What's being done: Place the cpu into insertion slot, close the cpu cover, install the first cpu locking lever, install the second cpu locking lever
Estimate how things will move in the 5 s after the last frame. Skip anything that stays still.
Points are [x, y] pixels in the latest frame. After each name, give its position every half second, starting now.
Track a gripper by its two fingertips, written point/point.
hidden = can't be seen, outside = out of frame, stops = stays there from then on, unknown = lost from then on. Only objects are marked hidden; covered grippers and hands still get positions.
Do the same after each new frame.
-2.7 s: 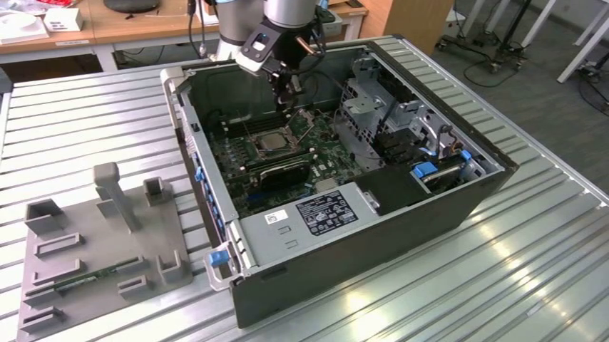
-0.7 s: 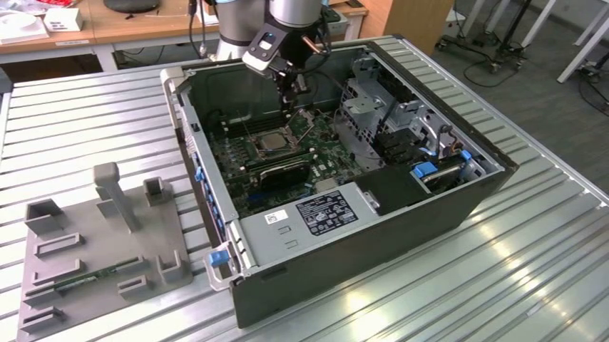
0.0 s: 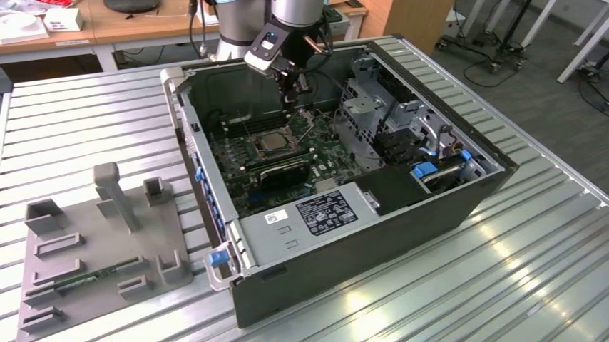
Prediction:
gripper: [289, 112]/[288, 112] [289, 112]/[289, 112] [290, 112]/[290, 111] [293, 111]/[293, 111] [298, 110]/[298, 109] [303, 108]/[303, 108] [309, 107]/[309, 107] [315, 106]/[315, 105] stops

